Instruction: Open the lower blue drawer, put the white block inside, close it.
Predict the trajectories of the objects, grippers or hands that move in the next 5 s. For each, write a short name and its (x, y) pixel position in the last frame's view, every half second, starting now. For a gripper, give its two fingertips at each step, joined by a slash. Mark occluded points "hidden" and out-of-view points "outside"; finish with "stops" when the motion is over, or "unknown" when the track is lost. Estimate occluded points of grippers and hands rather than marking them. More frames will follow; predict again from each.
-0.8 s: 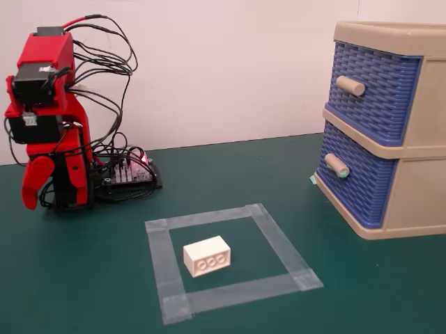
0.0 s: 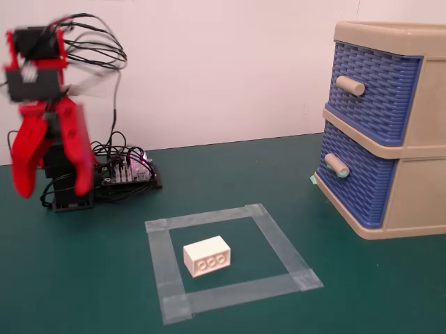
blue drawer with green-tipped handle: (399, 168) (399, 168) (399, 168) (399, 168) (399, 168) (399, 168) (355, 171) (326, 173) stops
red gripper: (82, 193)/(25, 196) (186, 180)/(154, 203) (278, 164)/(265, 202) (330, 150)/(326, 187) (344, 149)/(340, 180) (343, 153)/(340, 179) (283, 160)/(278, 177) (235, 160)/(217, 183) (192, 190)/(174, 182) (195, 243)/(181, 220) (205, 273)/(194, 246)

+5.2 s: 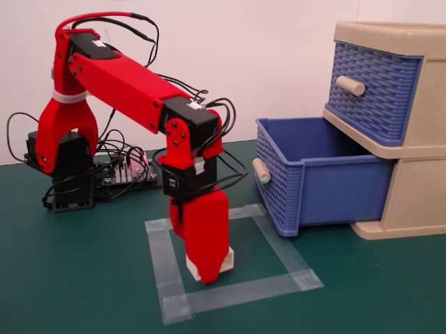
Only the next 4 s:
white block: (210, 260) (222, 184) (318, 117) hidden hidden hidden hidden hidden hidden
blue drawer with green-tipped handle: (327, 173) (327, 173) (327, 173) (327, 173) (327, 173) (387, 169) (399, 168) stops
red gripper: (208, 282)/(198, 253) (222, 198)/(205, 180) (330, 125)/(305, 132) (265, 64)/(231, 75) (244, 148)/(205, 150) (326, 156)/(291, 173) (298, 120)/(256, 134) (144, 125)/(93, 135) (72, 189)/(20, 191)

